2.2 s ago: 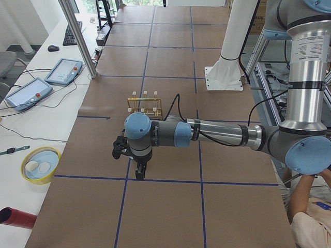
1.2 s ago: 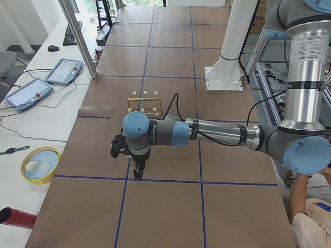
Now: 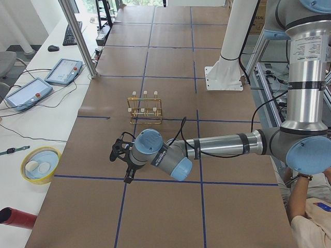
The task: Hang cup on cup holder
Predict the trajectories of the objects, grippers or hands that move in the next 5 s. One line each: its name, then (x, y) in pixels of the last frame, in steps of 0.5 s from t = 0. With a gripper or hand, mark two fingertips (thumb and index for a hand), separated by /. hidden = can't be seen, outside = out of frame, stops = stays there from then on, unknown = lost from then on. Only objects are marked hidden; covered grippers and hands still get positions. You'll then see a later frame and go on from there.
green-handled reacher tool: hidden hidden (299, 177) (301, 176) (302, 175) (305, 172) (307, 170) (309, 169) (308, 170) (306, 171) (304, 170)
human hand on the left: outside outside (313, 175)/(306, 170) (315, 174)/(307, 168) (316, 172)/(308, 166) (316, 173)/(307, 165) (315, 174)/(305, 165) (314, 175)/(303, 166) (312, 177)/(303, 168) (306, 179)/(299, 171) (298, 180)/(291, 174)
robot's left gripper: (127, 177)/(133, 159) (123, 163)/(130, 147) (125, 149)/(130, 135) (129, 151)/(133, 137) (136, 153)/(141, 140) (136, 156)/(141, 143) (140, 158)/(144, 145) (138, 156)/(141, 143) (139, 157)/(142, 144) (137, 160)/(140, 147) (135, 158)/(137, 145)

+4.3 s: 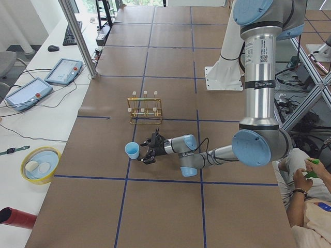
light blue cup: (132, 150) (132, 150) (132, 150) (132, 149) (128, 142) (124, 135) (126, 126) (130, 117) (135, 110) (145, 107) (157, 105)
human hand on the left: (310, 179)/(303, 169) (302, 180)/(294, 173) (293, 181)/(286, 176) (287, 181)/(280, 179) (290, 182)/(282, 180) (293, 183)/(284, 180) (295, 183)/(285, 180) (297, 183)/(287, 180) (297, 182)/(287, 180) (294, 183)/(285, 181) (298, 186)/(288, 184)
robot's left gripper: (138, 159)/(141, 146) (136, 159)/(138, 146) (133, 157)/(135, 144) (131, 158)/(133, 145) (129, 157)/(131, 145) (121, 140)/(125, 133) (118, 124)/(122, 123) (122, 113)/(126, 118) (132, 102)/(133, 112) (145, 101)/(144, 113) (155, 101)/(155, 112)

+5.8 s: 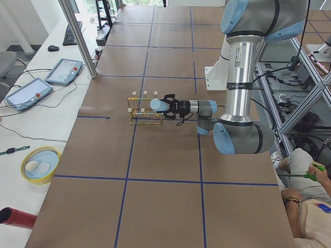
light blue cup: (160, 105) (159, 106) (158, 107) (158, 107) (158, 107) (158, 107) (158, 107) (158, 107) (156, 110) (155, 113) (155, 114)
human hand on the left: (295, 190)/(285, 188) (295, 190)/(285, 188) (294, 188)/(285, 186) (290, 182)/(282, 179) (286, 177)/(279, 173) (292, 176)/(289, 171) (306, 177)/(308, 174) (318, 179)/(325, 176) (319, 177)/(327, 173) (320, 176)/(328, 170) (319, 177)/(326, 173)
human hand on the right: (313, 163)/(308, 169) (310, 163)/(306, 170) (308, 163)/(304, 170) (308, 163)/(304, 170) (308, 163)/(304, 170) (307, 163)/(303, 169) (305, 162)/(301, 169) stops

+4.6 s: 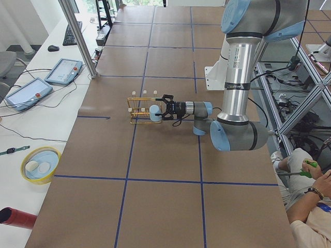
human hand on the left: (320, 176)/(328, 170) (319, 178)/(326, 174) (319, 178)/(326, 175) (317, 179)/(324, 175) (317, 179)/(323, 175) (316, 180)/(323, 176) (316, 180)/(323, 176) (316, 180)/(323, 176) (316, 181)/(323, 176) stops
human hand on the right: (305, 160)/(302, 166) (305, 161)/(302, 167) (306, 161)/(302, 167) (309, 165)/(306, 172) (311, 168)/(308, 174) (311, 170)/(308, 176) (312, 170)/(309, 175) (313, 170)/(309, 175) (313, 170)/(310, 176) stops
robot's left gripper: (155, 100)/(155, 114) (153, 97)/(152, 111) (145, 101)/(144, 118) (133, 117)/(139, 129) (122, 140)/(136, 140) (127, 161)/(139, 150) (137, 172)/(144, 156) (138, 172)/(143, 155) (136, 170)/(142, 153) (139, 174)/(144, 157) (141, 177)/(146, 159)

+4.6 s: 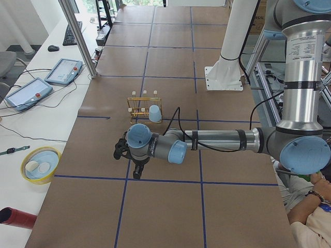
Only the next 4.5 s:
green-handled reacher tool: (296, 174) (295, 174) (294, 173) (294, 173) (293, 173) (293, 173) (293, 172) (293, 171) (293, 169) (292, 167)
human hand on the left: (315, 182)/(322, 178) (314, 182)/(320, 177) (313, 181)/(319, 177) (312, 181)/(318, 177) (312, 182)/(316, 177) (311, 182)/(316, 177) (312, 182)/(317, 178) (313, 183)/(317, 178) (307, 180)/(307, 176) (302, 177)/(298, 173)
human hand on the right: (313, 173)/(310, 178) (312, 173)/(309, 178) (310, 173)/(307, 178) (309, 172)/(305, 177) (306, 170)/(302, 174) (304, 167)/(299, 172) (303, 167)/(299, 171) (303, 166)/(299, 171) (306, 168)/(302, 172) (309, 169)/(305, 174)
robot's left gripper: (139, 174)/(145, 157) (141, 177)/(146, 160) (140, 177)/(145, 160) (148, 179)/(152, 161) (155, 179)/(159, 161) (152, 178)/(157, 159) (151, 177)/(155, 158) (149, 177)/(154, 158) (147, 175)/(153, 157) (151, 177)/(155, 158)

